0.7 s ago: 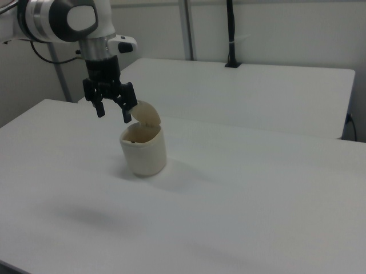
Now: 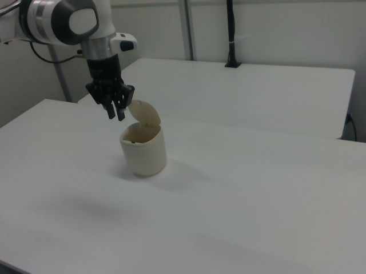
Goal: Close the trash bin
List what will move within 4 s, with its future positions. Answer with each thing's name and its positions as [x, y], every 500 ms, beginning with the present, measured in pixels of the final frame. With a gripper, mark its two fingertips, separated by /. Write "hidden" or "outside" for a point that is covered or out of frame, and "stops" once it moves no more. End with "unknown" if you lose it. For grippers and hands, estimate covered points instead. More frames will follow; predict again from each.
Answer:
beige trash bin lid: [144, 113] [144, 113] [144, 113] [142, 120] [141, 126] [141, 129] [141, 132] stops
gripper: [123, 119]/[114, 117] [137, 95]/[137, 95] [146, 91]/[145, 91] [140, 110]/[139, 110] [136, 130]/[136, 130] [136, 137]/[136, 137] [136, 135]/[136, 135] [125, 125]/[113, 124] [129, 124]/[105, 120]

